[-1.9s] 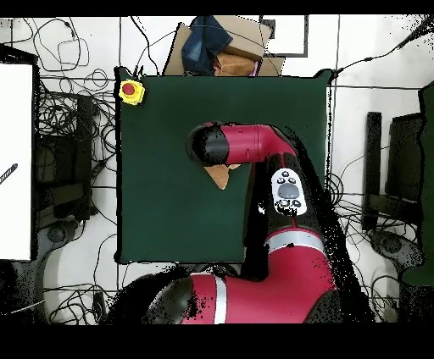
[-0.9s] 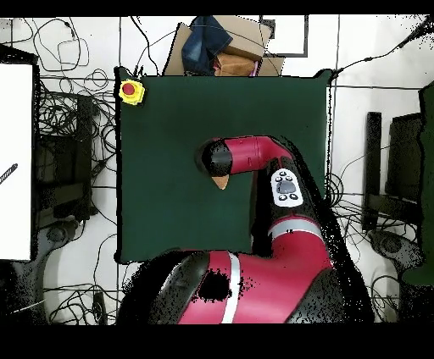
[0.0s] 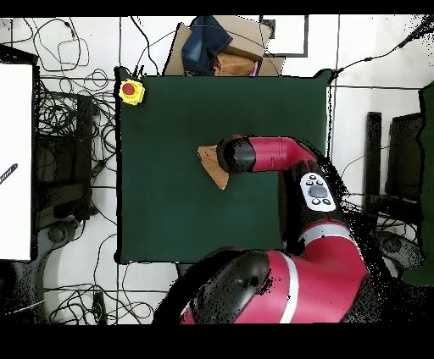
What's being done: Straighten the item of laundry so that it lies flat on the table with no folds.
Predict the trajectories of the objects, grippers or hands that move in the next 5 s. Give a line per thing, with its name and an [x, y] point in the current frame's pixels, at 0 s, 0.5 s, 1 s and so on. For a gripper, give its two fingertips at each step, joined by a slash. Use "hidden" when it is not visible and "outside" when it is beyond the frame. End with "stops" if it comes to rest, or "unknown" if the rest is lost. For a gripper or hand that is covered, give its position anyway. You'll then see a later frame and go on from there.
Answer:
gripper: [230, 142]/[242, 139] [212, 143]/[224, 142] [199, 146]/[210, 146] [194, 148]/[206, 146] [204, 142]/[216, 140] [209, 145]/[220, 143] [211, 150]/[222, 148] [214, 150]/[225, 148] [222, 152]/[233, 150] [218, 156]/[230, 154] [217, 156]/[228, 154]

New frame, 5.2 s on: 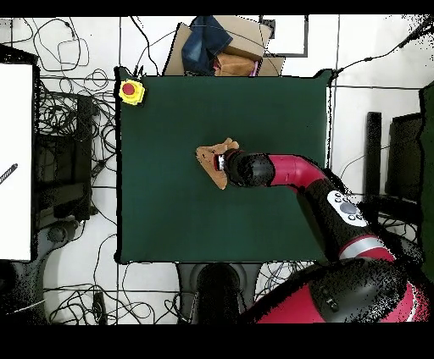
tan towel: [220, 161] [220, 161] [219, 161] [215, 161] [215, 161] [215, 161] [213, 162] [212, 163] [211, 163] [209, 163] [207, 165]
gripper: [216, 156]/[227, 153] [215, 156]/[226, 153] [212, 157]/[223, 154] [205, 159]/[215, 156] [205, 159]/[215, 155] [203, 163]/[214, 159] [200, 163]/[210, 159] [198, 164]/[208, 160] [198, 161]/[200, 161] [195, 164]/[195, 164] [189, 169]/[189, 169]

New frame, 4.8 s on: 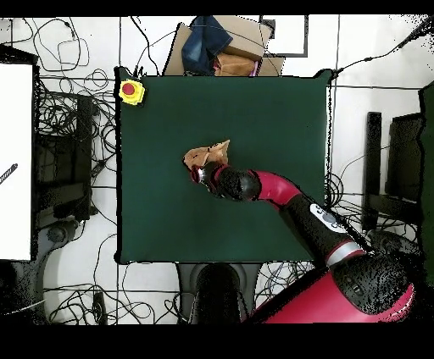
tan towel: [209, 164] [205, 165] [201, 167] [197, 170] [195, 172] [200, 168] [215, 161] [228, 165] [225, 169] [211, 164] [194, 168]
gripper: [194, 165]/[194, 165] [187, 174]/[187, 174] [188, 179]/[188, 179] [186, 181]/[186, 181] [182, 181]/[182, 181] [187, 174]/[187, 174] [203, 164]/[203, 164] [221, 177]/[221, 177] [213, 177]/[213, 177] [197, 171]/[197, 171] [186, 172]/[186, 172]

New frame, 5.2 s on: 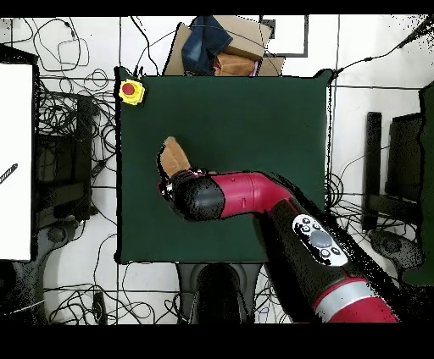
tan towel: [186, 172] [180, 180] [192, 176] [210, 169] [221, 161] [220, 158] [221, 155] [229, 155] [255, 164] [252, 166] [232, 161]
gripper: [178, 178]/[178, 178] [169, 189]/[170, 189] [191, 183]/[191, 183] [216, 171]/[216, 171] [220, 161]/[220, 161] [222, 159]/[222, 159] [221, 151]/[222, 151] [240, 151]/[240, 151] [264, 170]/[264, 170] [252, 169]/[252, 168] [215, 168]/[215, 168]

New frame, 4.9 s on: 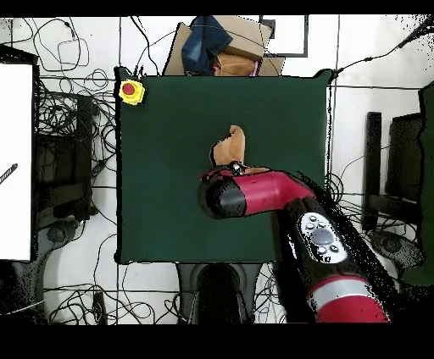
tan towel: [236, 161] [218, 161] [174, 174] [157, 180] [188, 170] [203, 170] [207, 169] [212, 167] [220, 162] [226, 161] [229, 161]
gripper: [221, 167]/[221, 167] [204, 174]/[204, 174] [160, 184]/[160, 184] [125, 194]/[125, 194] [187, 175]/[187, 175] [218, 177]/[218, 177] [224, 173]/[224, 173] [226, 168]/[226, 168] [231, 163]/[231, 163] [235, 165]/[235, 165] [238, 167]/[239, 167]

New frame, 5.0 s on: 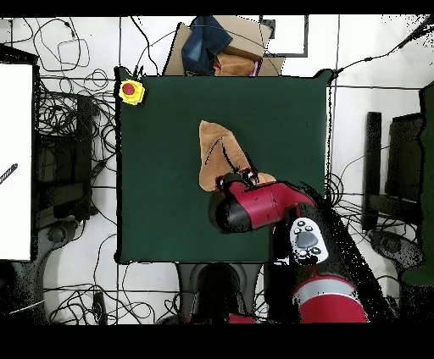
tan towel: [229, 161] [230, 161] [233, 161] [244, 164] [250, 165] [250, 165] [257, 165] stops
gripper: [238, 167]/[239, 167] [241, 164]/[241, 164] [252, 166]/[252, 166] [262, 169]/[262, 169] [261, 173]/[272, 168] [263, 173]/[275, 169] [266, 172]/[279, 169] [287, 181]/[302, 179] [250, 148]/[263, 143] [224, 140]/[236, 134] [230, 142]/[241, 136]

